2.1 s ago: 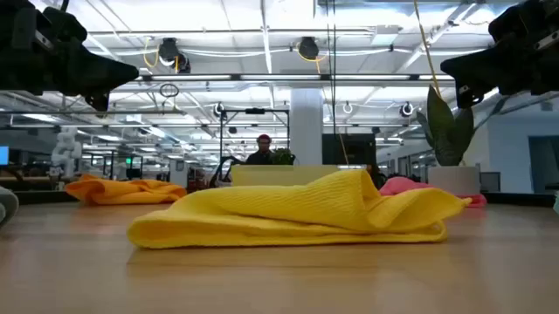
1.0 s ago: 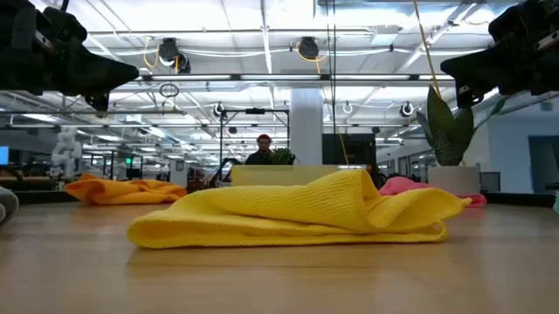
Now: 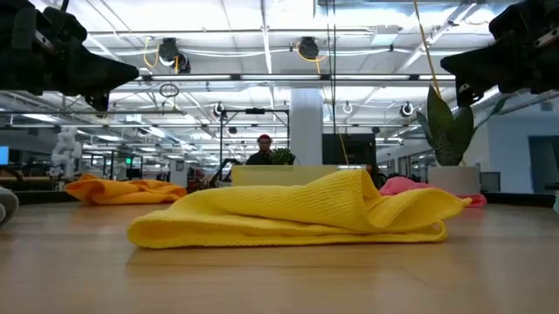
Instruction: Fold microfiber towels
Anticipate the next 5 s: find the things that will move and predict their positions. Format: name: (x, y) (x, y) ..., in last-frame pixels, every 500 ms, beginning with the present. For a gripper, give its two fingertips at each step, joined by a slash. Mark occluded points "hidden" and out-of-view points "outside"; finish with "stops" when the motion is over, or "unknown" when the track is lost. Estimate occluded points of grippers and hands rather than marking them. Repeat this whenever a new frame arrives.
yellow microfiber towel: (299, 215) (299, 215) (299, 215) (299, 215) (299, 215) (299, 209) (299, 188) (301, 181) stops
robot's left gripper: (138, 75)/(136, 72) (138, 75)/(136, 72) (138, 75)/(136, 72) (138, 75)/(136, 72) (138, 75)/(136, 72) (138, 75)/(136, 72) (138, 75)/(136, 73) (141, 51)/(140, 48) outside outside (326, 13)/(346, 7)
robot's right gripper: (446, 73)/(446, 73) (446, 88)/(446, 88) (440, 137)/(430, 141) (414, 185)/(393, 181) (401, 216)/(386, 205) (375, 181)/(374, 181) (321, 57)/(321, 57) (312, 48)/(312, 48) (304, 29)/(304, 29) (308, 38)/(308, 38) (318, 48)/(318, 48)

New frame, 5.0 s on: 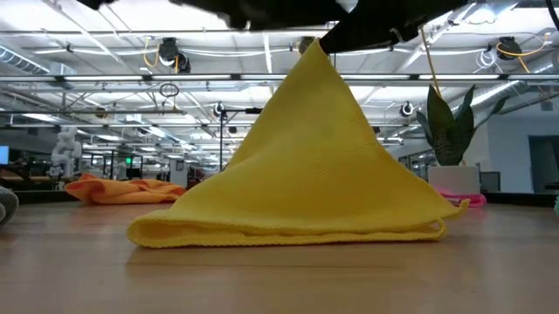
yellow microfiber towel: (305, 179) (307, 185) (308, 187) (308, 186) (300, 181) (283, 172) (264, 163) (246, 154) (257, 135) (271, 70) hidden
robot's left gripper: (325, 23)/(346, 20) (319, 55)/(335, 58) (329, 77)/(334, 79) (329, 70)/(329, 71) (295, 46)/(295, 47) outside outside outside outside outside outside
robot's right gripper: (318, 49)/(318, 49) (327, 67)/(327, 67) (328, 68)/(328, 68) (331, 58)/(332, 58) outside (382, 97)/(380, 103) (361, 147)/(363, 153) (367, 204)/(369, 204) (374, 155)/(374, 155) outside outside

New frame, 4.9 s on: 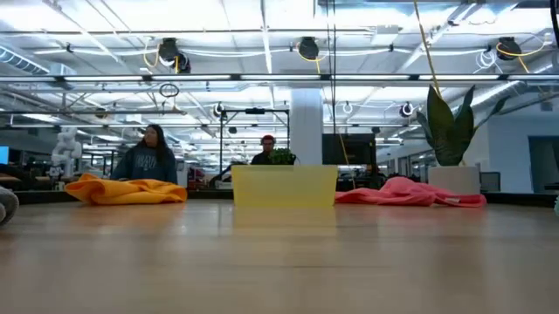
yellow microfiber towel: hidden (277, 161) (281, 133) (279, 157) (285, 183) (281, 195) (278, 207) (276, 217) (283, 222) (326, 227) (344, 231)
robot's left gripper: outside (155, 5)/(156, 5) outside outside (168, 57)/(169, 58) (183, 113)/(183, 113) (190, 120)/(191, 121) (183, 136)/(189, 142) (208, 148)/(209, 149) (213, 198)/(214, 198) (225, 120)/(225, 121)
robot's right gripper: outside (420, 71)/(420, 71) outside outside (428, 114)/(428, 114) (428, 152)/(428, 152) (428, 137)/(428, 141) (427, 168)/(423, 174) (406, 182)/(406, 182) (452, 213)/(452, 213) (466, 167)/(466, 167)

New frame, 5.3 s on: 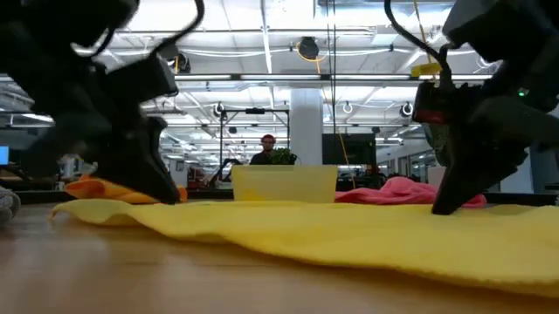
yellow microfiber towel: (349, 233) (339, 231) (329, 229) (319, 228) (290, 230) (282, 239) (281, 249) stops
robot's left gripper: (179, 203)/(178, 204) (199, 191)/(199, 192) (225, 179)/(225, 179) (200, 214)/(200, 215) (190, 177)/(189, 177) (136, 230)/(134, 231) (85, 149)/(81, 148) (216, 149)/(218, 150) (206, 181)/(219, 182) (201, 196)/(211, 195) (200, 199)/(209, 198)
robot's right gripper: (441, 212)/(441, 212) outside (442, 178)/(442, 178) (433, 202)/(433, 202) (453, 182)/(453, 182) (425, 200)/(425, 200) (482, 165)/(482, 165) (396, 180)/(395, 181) (397, 176)/(401, 180) (401, 196)/(407, 202) (395, 207)/(399, 212)

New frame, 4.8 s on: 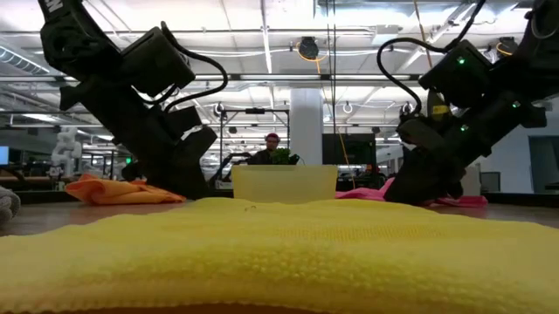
yellow microfiber towel: (281, 253) (283, 252) (290, 246) (287, 248) (284, 250) (283, 251) stops
robot's left gripper: (200, 199)/(210, 198) (206, 195)/(214, 194) (229, 167)/(235, 167) (238, 163)/(239, 165) (231, 171)/(237, 170) (233, 181)/(231, 170) (238, 120)/(233, 120) (269, 183)/(267, 184) (175, 185)/(169, 191) (180, 167)/(169, 178) (167, 201)/(164, 204)
robot's right gripper: (391, 202)/(397, 208) (403, 211)/(403, 212) (387, 144)/(387, 144) (443, 179)/(443, 179) (459, 209)/(459, 209) (458, 208)/(457, 208) (456, 207)/(456, 207) (445, 206)/(445, 206) stops

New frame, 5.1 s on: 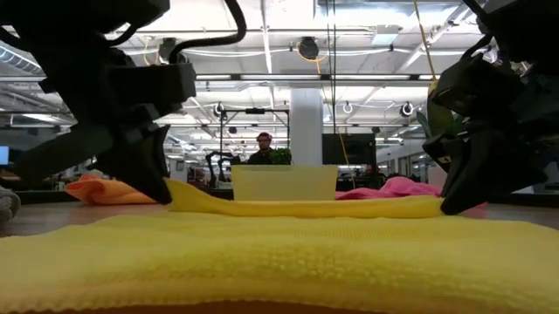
yellow microfiber towel: (279, 251) (279, 214) (285, 181) (292, 171) (290, 182) (292, 176) (292, 192) (289, 201) (287, 208) (293, 209) (302, 211)
robot's left gripper: (169, 200)/(169, 201) (200, 105)/(200, 105) (204, 104)/(204, 104) (167, 156)/(167, 157) (150, 179)/(150, 179) (184, 134)/(184, 135) (157, 186)/(156, 186) (147, 194)/(146, 195) (150, 178)/(127, 191) (175, 192)/(167, 194) (123, 224)/(122, 224)
robot's right gripper: (445, 206)/(445, 206) (385, 102)/(385, 102) (378, 95)/(378, 95) (405, 121)/(405, 121) (418, 162)/(418, 162) (397, 114)/(397, 114) (436, 182)/(435, 182) (446, 185)/(443, 184) (494, 146)/(461, 149) (421, 182)/(419, 182) (472, 214)/(471, 214)

